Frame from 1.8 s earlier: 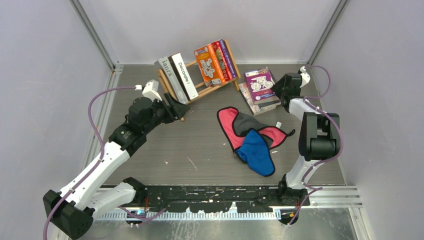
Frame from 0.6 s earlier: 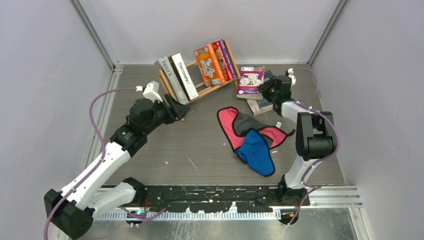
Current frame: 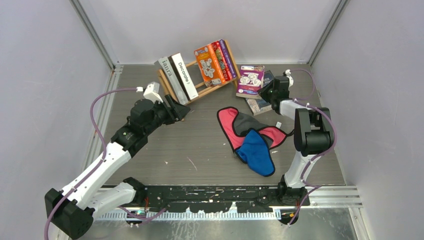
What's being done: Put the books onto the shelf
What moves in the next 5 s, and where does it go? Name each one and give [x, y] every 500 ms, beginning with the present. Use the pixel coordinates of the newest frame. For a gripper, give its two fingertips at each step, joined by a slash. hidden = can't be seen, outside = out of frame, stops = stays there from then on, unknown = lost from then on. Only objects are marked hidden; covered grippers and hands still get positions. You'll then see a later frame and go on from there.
purple illustrated paperback: [250, 82] [250, 90] [252, 92] [254, 94] [256, 95] [256, 97] [254, 99] [252, 100] [249, 102] stops
robot's left gripper: [180, 110]/[189, 108] [181, 113]/[190, 110] [205, 123]/[215, 122] [219, 117]/[229, 115] [229, 112]/[239, 109] [237, 107]/[246, 104] [237, 108]/[246, 105] [239, 106]/[248, 103] [240, 108]/[246, 105] [235, 109]/[241, 107] [238, 108]/[240, 107]
robot's right gripper: [258, 92]/[259, 93] [259, 98]/[260, 99] [260, 100]/[261, 101] [262, 100]/[263, 102] [265, 103]/[266, 105] [265, 104]/[265, 106] [264, 106]/[264, 108] [262, 108]/[262, 110] [259, 111]/[259, 112] [254, 114]/[255, 115] [255, 116]/[255, 118]

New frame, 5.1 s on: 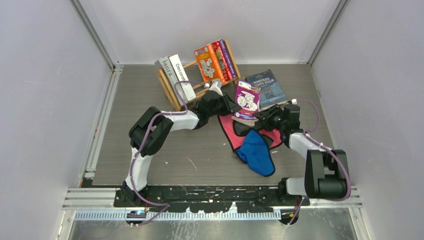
purple illustrated paperback: [246, 103] [248, 104] [250, 111] [252, 117] hidden [239, 114] [236, 113] [233, 108] [217, 87] [207, 74] [208, 72]
robot's left gripper: [238, 108]/[241, 107] [239, 109]/[242, 109] [238, 115]/[242, 116] [239, 123]/[243, 125] [238, 122]/[241, 124] [237, 120]/[241, 122] [235, 120]/[239, 122] [210, 111]/[224, 115] [177, 112]/[191, 114] [164, 113]/[178, 114] [159, 102]/[172, 101]
robot's right gripper: [253, 114]/[256, 120] [255, 114]/[263, 120] [258, 94]/[268, 100] [251, 94]/[263, 99] [244, 99]/[257, 104] [244, 101]/[256, 105] [244, 101]/[249, 103] [235, 93]/[241, 93] [213, 67]/[218, 66] [202, 62]/[207, 61] [205, 62]/[209, 60]

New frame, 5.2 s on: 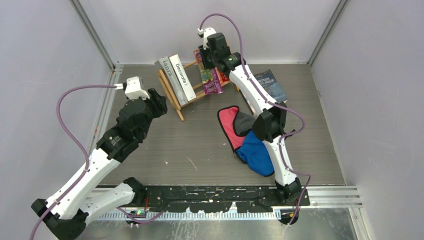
purple illustrated paperback: [208, 71] [205, 68] [201, 65] [202, 67] [203, 71] [204, 70] [203, 70] [202, 70] [202, 71] [201, 71] [207, 68]
robot's left gripper: [154, 99]/[165, 97] [158, 103]/[167, 101] [158, 105]/[166, 102] [159, 107]/[167, 105] [160, 110]/[167, 108] [159, 113]/[168, 109] [158, 114]/[168, 110] [157, 114]/[167, 110] stops
robot's right gripper: [202, 63]/[207, 61] [194, 67]/[199, 64] [193, 57]/[198, 55] [192, 59]/[197, 56] [196, 62]/[200, 60] [198, 61]/[202, 58] [198, 59]/[208, 52] [197, 57]/[208, 50] [197, 53]/[198, 53] [193, 67]/[193, 67] [195, 70]/[195, 69]

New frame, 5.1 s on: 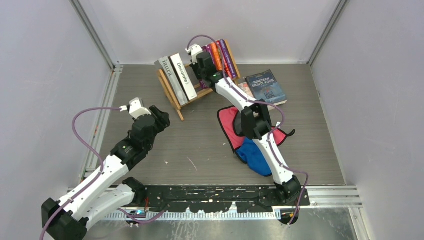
purple illustrated paperback: [208, 67] [208, 67] [208, 67] [208, 67] [208, 67] [207, 68] [207, 68] [207, 68] [202, 71] [192, 76] [188, 79]
wooden book rack: [199, 84] [199, 84] [199, 84] [199, 84] [199, 84] [199, 84] [199, 84] [199, 84] [195, 86] [184, 91] [179, 94]
white Decorate book: [183, 77] [183, 77] [183, 77] [183, 77] [182, 77] [180, 78] [180, 78] [180, 78] [174, 81] [161, 87] [157, 89]
grey lettered book: [172, 80] [172, 80] [172, 80] [172, 80] [171, 80] [171, 81] [171, 81] [171, 81] [165, 84] [152, 89] [147, 91]
robot's left gripper: [157, 118]/[166, 113] [158, 118]/[166, 113] [155, 118]/[164, 113] [153, 121]/[162, 115] [154, 123]/[163, 117] [153, 122]/[161, 116] [152, 121]/[160, 116] [152, 120]/[159, 115] [148, 119]/[156, 114] [145, 121]/[152, 116] [145, 121]/[153, 116]
robot's right gripper: [198, 70]/[198, 70] [200, 69]/[200, 69] [196, 75]/[203, 71] [199, 71]/[208, 66] [197, 79]/[205, 74] [193, 91]/[200, 86] [190, 90]/[197, 86] [187, 91]/[194, 87] [183, 94]/[190, 90] [170, 101]/[177, 97] [171, 104]/[180, 99]

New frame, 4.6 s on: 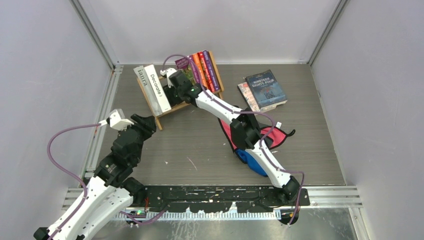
blue Nineteen Eighty-Four book: [266, 89] [266, 89] [266, 89] [266, 89] [266, 89] [266, 89] [266, 89] [264, 88] [264, 88] [263, 89] [253, 98]
robot's left gripper: [145, 121]/[152, 116] [145, 121]/[153, 116] [146, 120]/[154, 115] [158, 119]/[167, 115] [176, 121]/[186, 119] [186, 118]/[197, 118] [189, 117]/[200, 117] [188, 118]/[201, 118] [187, 118]/[200, 119] [187, 118]/[200, 119] [193, 117]/[205, 117]
robot's right gripper: [168, 103]/[175, 99] [174, 103]/[183, 97] [176, 95]/[187, 89] [205, 92]/[221, 87] [265, 100]/[279, 109] [277, 103]/[283, 116] [277, 97]/[281, 111] [275, 89]/[278, 101] [276, 92]/[277, 95] [278, 89]/[278, 91] [270, 97]/[270, 99]

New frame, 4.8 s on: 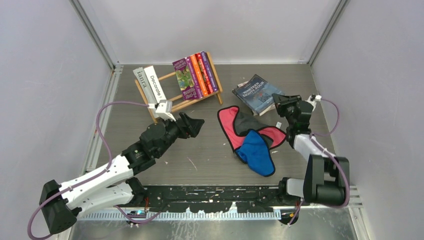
blue Nineteen Eighty-Four book: [259, 94] [241, 106] [235, 113] [234, 112] [227, 112] [216, 112] [206, 110] [202, 110] [200, 110] [197, 111] [195, 110]
robot's left gripper: [190, 119]/[203, 119] [196, 116]/[208, 115] [195, 113]/[207, 111] [197, 115]/[210, 112] [200, 115]/[213, 112] [188, 109]/[192, 107] [182, 103]/[183, 102] [181, 100]/[183, 99] [180, 102]/[183, 101] [183, 99]/[186, 99] [184, 98]/[187, 98]
robot's right gripper: [273, 95]/[274, 97] [257, 103]/[257, 105] [252, 112]/[252, 114] [253, 112]/[253, 114] [246, 112]/[245, 114] [232, 111]/[232, 113] [222, 113]/[223, 114] [215, 112]/[219, 117] [220, 114]/[227, 119] [215, 117]/[227, 117] [198, 138]/[211, 131]

